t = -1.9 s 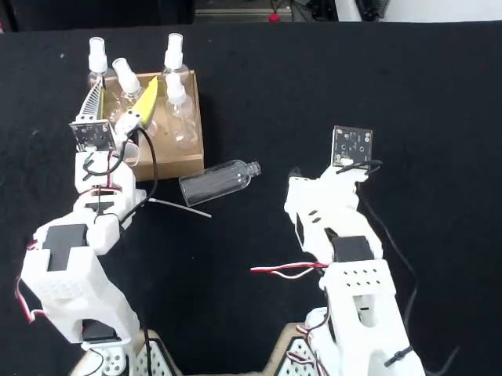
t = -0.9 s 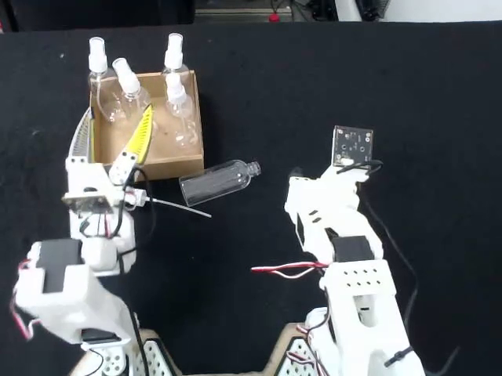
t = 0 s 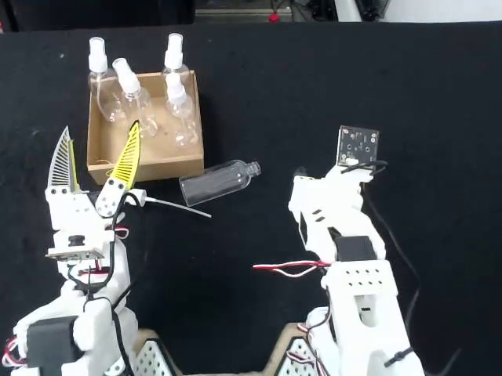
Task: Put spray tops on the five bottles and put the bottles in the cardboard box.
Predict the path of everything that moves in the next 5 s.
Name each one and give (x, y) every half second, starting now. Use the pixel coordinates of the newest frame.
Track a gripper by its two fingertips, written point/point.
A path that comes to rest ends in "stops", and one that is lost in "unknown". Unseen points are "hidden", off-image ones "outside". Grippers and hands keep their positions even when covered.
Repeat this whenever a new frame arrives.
left gripper: (67, 126)/(138, 120) (67, 126)/(137, 120) (32, 128)/(119, 115) (38, 137)/(116, 123) (43, 145)/(113, 131) (45, 162)/(108, 147) (35, 185)/(93, 165) (13, 195)/(70, 168) (0, 204)/(42, 171) (0, 229)/(10, 188) (0, 247)/(0, 204)

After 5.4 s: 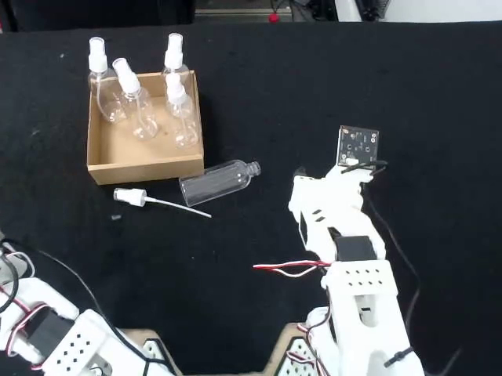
left gripper: (0, 255)/(0, 215) (36, 205)/(76, 193) (146, 199)/(175, 216) (174, 209)/(197, 233) (174, 179)/(200, 200) (160, 136)/(197, 152) (163, 107)/(211, 122) (181, 170)/(224, 196) (181, 187)/(221, 213) (200, 176)/(237, 203) (208, 167)/(242, 193)
right gripper: (300, 168)/(307, 171) (312, 166)/(319, 170) (316, 161)/(323, 165) stops

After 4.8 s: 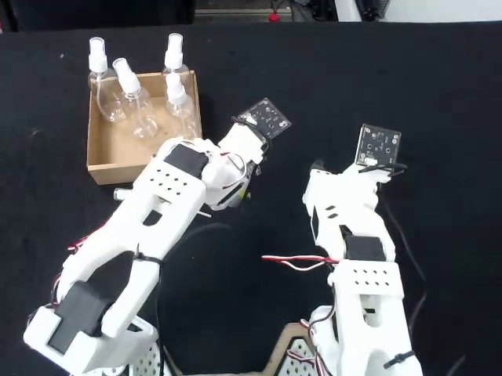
clear plastic bottle: (219, 182) (219, 182) (219, 182) (219, 182) (219, 182) (219, 183) (220, 186) (220, 186) (213, 194) (211, 206) (216, 223)
left gripper: (212, 169)/(246, 197) (198, 162)/(230, 186) (201, 167)/(234, 192) (209, 163)/(237, 190) (213, 163)/(241, 198) (216, 165)/(242, 203) (217, 170)/(240, 206) (218, 172)/(236, 198) (213, 179)/(231, 205) (212, 190)/(230, 214) (216, 208)/(235, 229)
right gripper: (317, 160)/(324, 164) (317, 160)/(324, 164) (317, 160)/(324, 164) (317, 160)/(324, 164) (317, 160)/(324, 164) (317, 160)/(324, 164) (317, 160)/(324, 164) (317, 160)/(324, 164) (317, 160)/(324, 164) (320, 160)/(327, 165) (328, 160)/(335, 165)

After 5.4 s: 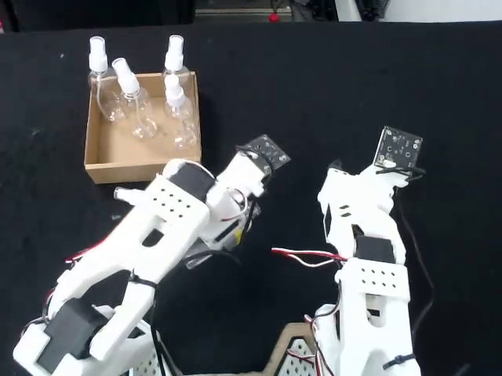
clear plastic bottle: (220, 237) (198, 230) (132, 219) (88, 210) (83, 210) stops
white spray top with tube: (151, 202) hidden (151, 202) (151, 202) (151, 202) (151, 202) (151, 202) (151, 202) (151, 202) (157, 200) (213, 205)
left gripper: (220, 222)/(239, 241) (197, 216)/(218, 232) (126, 209)/(154, 214) (73, 204)/(105, 198) (65, 204)/(97, 195) stops
right gripper: (335, 161)/(342, 165) (335, 161)/(342, 165) (283, 181)/(291, 182) (220, 210)/(227, 207) (197, 228)/(207, 216) (195, 230)/(207, 213) (196, 227)/(209, 210) (198, 225)/(207, 212) (202, 221)/(205, 216) (206, 220)/(209, 215) (256, 228)/(260, 222)

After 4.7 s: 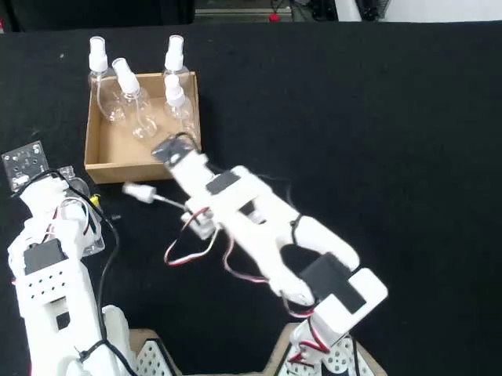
clear plastic bottle: (83, 211) (83, 211) (83, 211) (83, 211) (83, 211) (109, 206) (163, 177) (188, 160) (188, 150) stops
white spray top with tube: (160, 198) (249, 210) (249, 227) hidden hidden hidden (264, 88) (257, 75) (241, 70) (232, 64) (229, 51)
left gripper: (65, 205)/(97, 197) (65, 205)/(97, 197) (65, 205)/(97, 197) (65, 205)/(97, 197) (65, 205)/(97, 197) (93, 196)/(127, 193) (149, 169)/(186, 176) (174, 155)/(211, 163) (172, 143)/(211, 150) stops
right gripper: (209, 219)/(213, 215) (287, 233)/(292, 227) (280, 232)/(297, 210) (232, 230)/(249, 208) (226, 222)/(236, 208) (243, 161)/(256, 153) (253, 81)/(273, 77) (251, 34)/(275, 34) (236, 28)/(261, 28) (228, 23)/(254, 22) (229, 12)/(256, 11)

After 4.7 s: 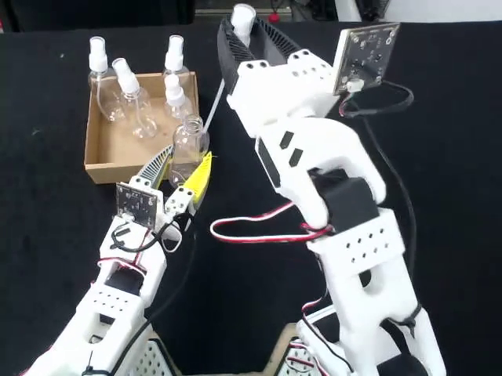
clear plastic bottle: (188, 152) (194, 153) (203, 154) stops
white spray top with tube: (230, 58) (228, 48) (226, 46) (231, 54) (231, 56) (219, 65) (212, 91) (210, 116) (211, 125) stops
left gripper: (173, 145)/(211, 152) (178, 145)/(217, 153) (187, 145)/(227, 154) stops
right gripper: (228, 18)/(255, 18) (228, 11)/(256, 10) (226, 9)/(254, 9) (228, 18)/(256, 15) (227, 20)/(255, 17) (211, 29)/(239, 25) (202, 57)/(227, 52) (204, 84)/(239, 73) (218, 80)/(240, 72) (216, 73)/(224, 69) (192, 89)/(200, 84)

